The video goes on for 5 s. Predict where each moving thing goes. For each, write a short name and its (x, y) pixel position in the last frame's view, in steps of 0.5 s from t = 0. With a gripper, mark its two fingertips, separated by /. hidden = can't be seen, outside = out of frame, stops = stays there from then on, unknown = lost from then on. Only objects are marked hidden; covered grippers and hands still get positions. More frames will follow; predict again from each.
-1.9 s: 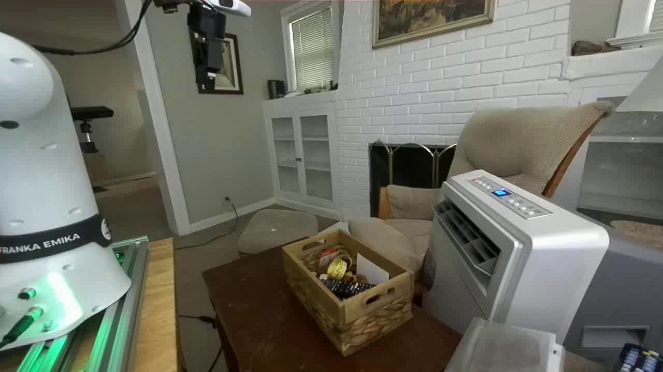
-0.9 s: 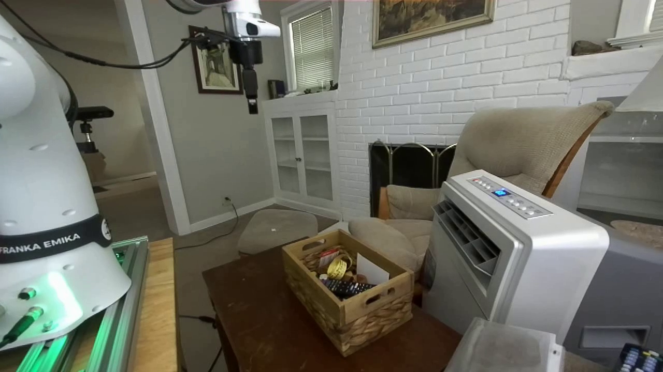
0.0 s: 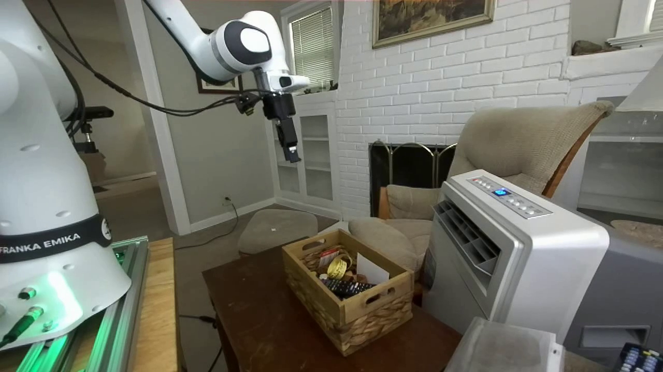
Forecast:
woven wooden basket: (347, 290) (347, 290) (347, 290) (347, 290) (347, 290) (347, 290) (347, 290) (347, 288) (346, 284) (345, 280) (341, 273)
gripper: (296, 161)/(291, 160) (293, 186)/(288, 181) (300, 187)/(292, 183) (314, 212)/(298, 211) (319, 238)/(304, 232) (321, 247)/(308, 239) (320, 251)/(311, 246) (317, 251)/(315, 250) (313, 250)/(311, 249) (308, 250)/(305, 249) (300, 251)/(296, 251)

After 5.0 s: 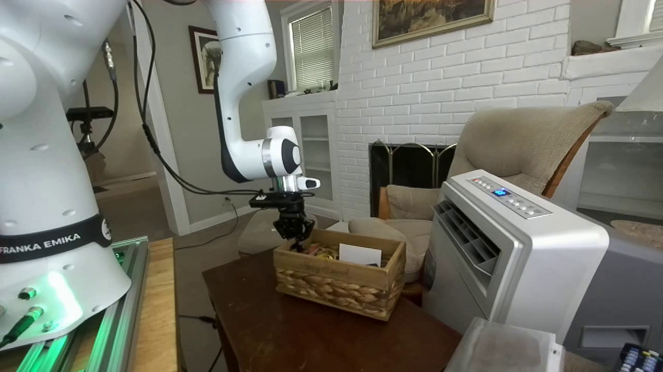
woven wooden basket: (341, 273) (335, 265) (334, 261) (335, 259) (335, 259) (337, 258) (330, 261) (323, 264) (316, 267) (310, 269) (303, 271)
gripper: (300, 251)/(296, 251) (291, 252)/(287, 253) (286, 253)/(281, 254) (285, 253)/(281, 254) (285, 253)/(281, 254) (287, 254)/(282, 255) (278, 264)/(274, 265) (272, 267)/(268, 268) (270, 271)/(266, 273) (262, 274)/(257, 276) (251, 277)/(246, 279)

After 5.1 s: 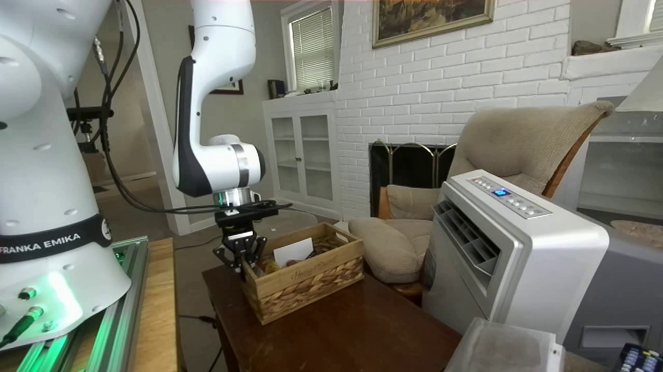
gripper: (250, 277)/(244, 279) (250, 278)/(245, 280) (255, 279)/(240, 284) (268, 270)/(235, 281) (272, 256)/(236, 268) (299, 246)/(263, 257) (331, 228)/(297, 235) (379, 228)/(346, 229) (410, 248)/(380, 240) (406, 246)/(380, 237) (426, 247)/(411, 234)

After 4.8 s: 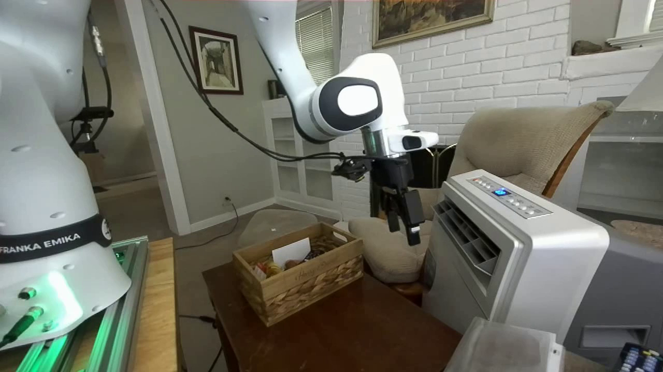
black remote control: (636, 364) (636, 364) (636, 364) (636, 364) (636, 364) (636, 364) (636, 364) (636, 364) (636, 364) (623, 364) (625, 362)
gripper: (414, 243)/(396, 232) (457, 260)/(442, 244) (510, 295)/(487, 273) (552, 320)/(510, 291) (562, 320)/(514, 293) (646, 360)/(565, 326) outside/(580, 340) outside/(571, 350) outside/(595, 357) outside outside

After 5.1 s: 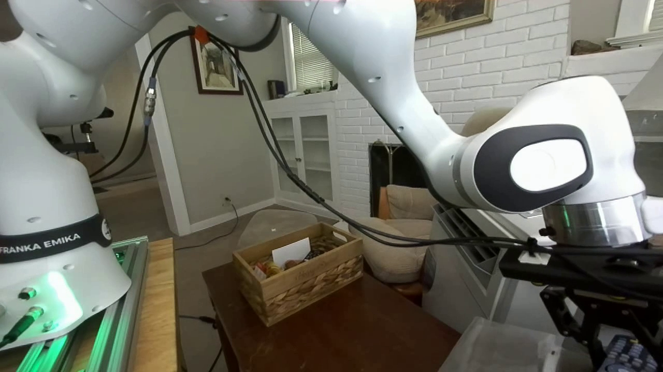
black remote control: (626, 362) (572, 340) (471, 311) (408, 299) (384, 301) (377, 308) (369, 316) (368, 322) (371, 328) stops
gripper: outside (620, 346)/(566, 333) (504, 306)/(469, 299) (434, 297)/(407, 291) (400, 292)/(379, 284) (392, 310)/(373, 300) (391, 319)/(373, 309) (392, 325)/(375, 315) (400, 327)/(372, 312) (407, 329)/(375, 311) (412, 317)/(379, 300)

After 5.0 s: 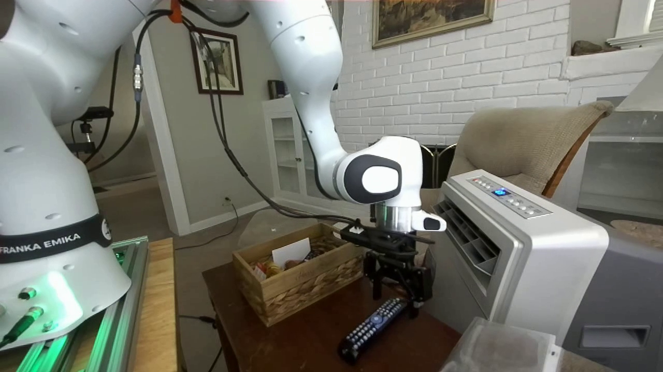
gripper: (412, 317)/(379, 300) (418, 304)/(380, 287) (419, 290)/(377, 275) (391, 276)/(351, 262) (366, 258)/(328, 249) (342, 249)/(307, 243) (323, 243)/(291, 238) (318, 236)/(287, 233) (316, 238)/(286, 236) (321, 243)/(292, 243) (322, 255)/(293, 254)

